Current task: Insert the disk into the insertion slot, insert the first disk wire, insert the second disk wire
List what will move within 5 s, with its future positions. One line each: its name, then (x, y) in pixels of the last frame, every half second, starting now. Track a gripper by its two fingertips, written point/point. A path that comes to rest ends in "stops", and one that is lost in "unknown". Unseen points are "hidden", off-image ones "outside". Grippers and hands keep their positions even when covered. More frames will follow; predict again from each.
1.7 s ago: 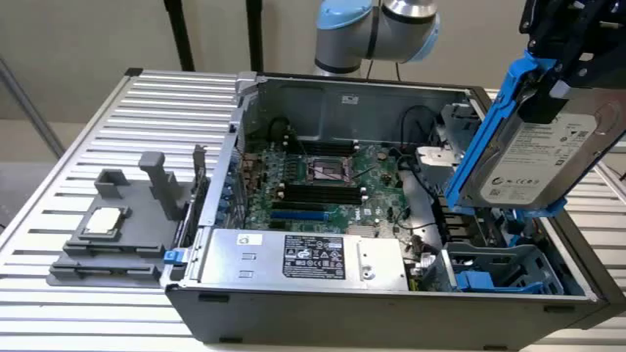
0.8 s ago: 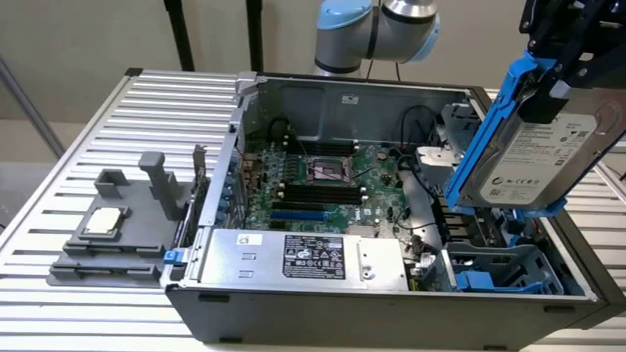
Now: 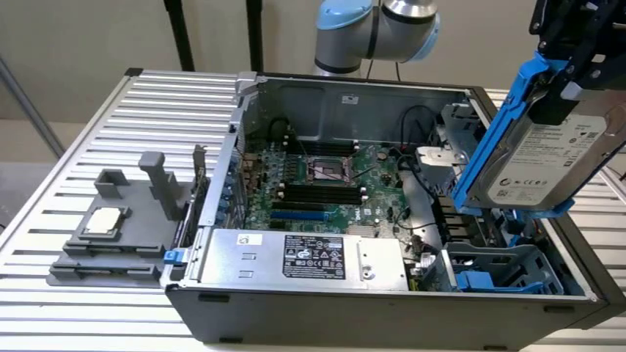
hard disk in blue caddy: (549, 144) (551, 153) (554, 161) (556, 170) (559, 179) (560, 181) (559, 181) (557, 184) (553, 191) (554, 194) (553, 198)
gripper: (530, 100)/(545, 117) (543, 107)/(558, 125) (544, 123)/(560, 142) (543, 136)/(557, 155) (542, 136)/(557, 156) (542, 136)/(557, 156) (542, 136)/(557, 156) (541, 139)/(555, 159) (536, 147)/(549, 167) (540, 153)/(554, 173) (538, 156)/(552, 175)

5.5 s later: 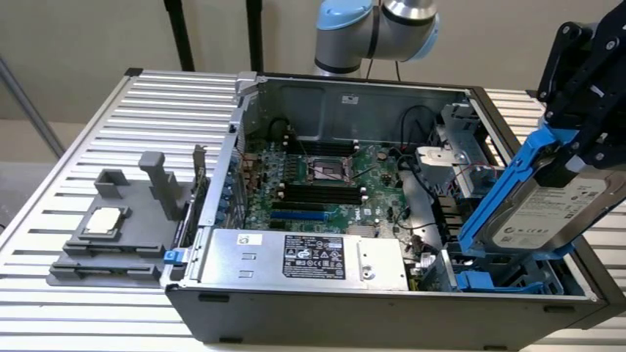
hard disk in blue caddy: (551, 200) (549, 203) (548, 204) (547, 206) (545, 208) (544, 210) (542, 211) (541, 213) stops
gripper: (536, 159)/(549, 179) (535, 162)/(548, 182) (534, 164)/(547, 185) (533, 168)/(546, 188) (533, 171)/(546, 192) (531, 173)/(544, 194) (531, 175)/(544, 195) (528, 177)/(541, 197) (526, 179)/(539, 200) stops

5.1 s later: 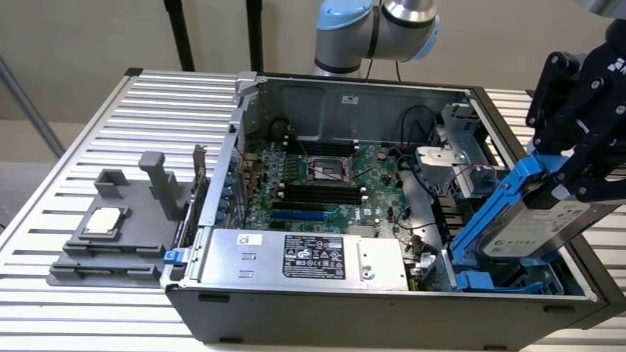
hard disk in blue caddy: (537, 216) (536, 217) (536, 218) (535, 219) (535, 220) (534, 220) (533, 221) (531, 223) (529, 225) stops
gripper: (524, 180)/(536, 201) (525, 182)/(537, 203) (524, 183)/(537, 204) (524, 184)/(536, 205) (523, 185)/(535, 207) (522, 187)/(534, 208) (521, 189)/(533, 210) (519, 190)/(531, 212) (516, 192)/(528, 214) stops

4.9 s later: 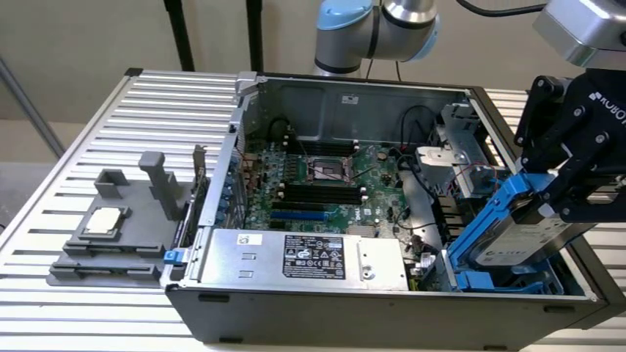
hard disk in blue caddy: (526, 226) (526, 226) (525, 226) (509, 246) (488, 274) stops
gripper: (513, 195)/(524, 216) (512, 195)/(523, 216) (511, 194)/(522, 215) (510, 193)/(522, 216) (509, 190)/(524, 218) (509, 190)/(524, 218) (509, 190)/(524, 218) (509, 190)/(524, 218) (519, 192)/(535, 220) (533, 197)/(549, 224) (537, 201)/(553, 227)

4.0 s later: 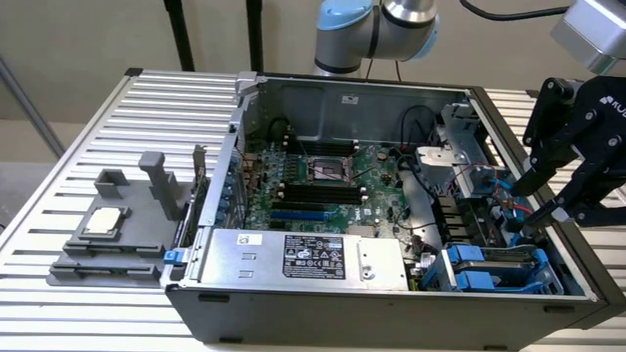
gripper: (519, 192)/(535, 220) (533, 197)/(549, 224) (537, 201)/(553, 227) (538, 202)/(554, 228) (534, 203)/(549, 228) (530, 205)/(545, 230) (525, 209)/(539, 233) (520, 212)/(534, 235) (515, 211)/(532, 240) (508, 208)/(528, 242) (510, 215)/(532, 250)

